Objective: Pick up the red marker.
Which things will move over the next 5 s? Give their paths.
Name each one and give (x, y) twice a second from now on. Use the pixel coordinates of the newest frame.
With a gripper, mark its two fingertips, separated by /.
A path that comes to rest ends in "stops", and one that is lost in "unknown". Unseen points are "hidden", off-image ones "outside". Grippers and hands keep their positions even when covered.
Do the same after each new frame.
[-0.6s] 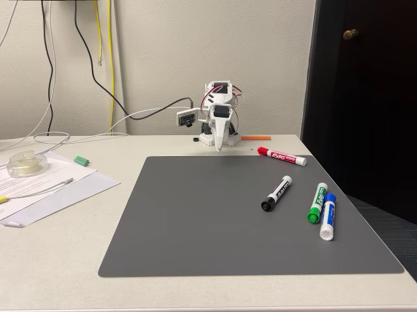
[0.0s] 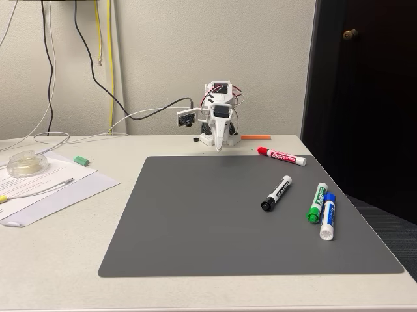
white robot gripper: (218, 151)/(219, 150) (217, 140)/(218, 138) (216, 129)/(217, 127) (219, 107)/(221, 106) (240, 115)/(243, 113) (262, 131)/(265, 129) (268, 141)/(271, 139) (267, 144)/(271, 142) (273, 145)/(279, 142) (274, 151)/(289, 144) (273, 161)/(287, 152)

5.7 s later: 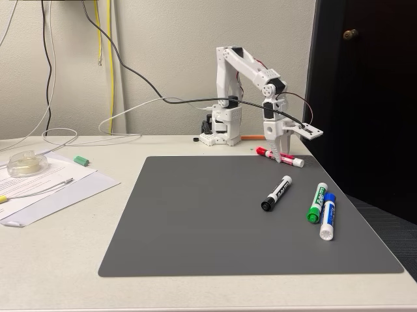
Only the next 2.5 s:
red marker: (280, 157) (278, 141) (277, 124) (267, 108) (247, 91) (226, 75)
white robot gripper: (279, 162)/(286, 155) (277, 146)/(284, 138) (274, 129)/(282, 121) (265, 113)/(272, 104) (244, 96)/(248, 87) (223, 79)/(225, 69)

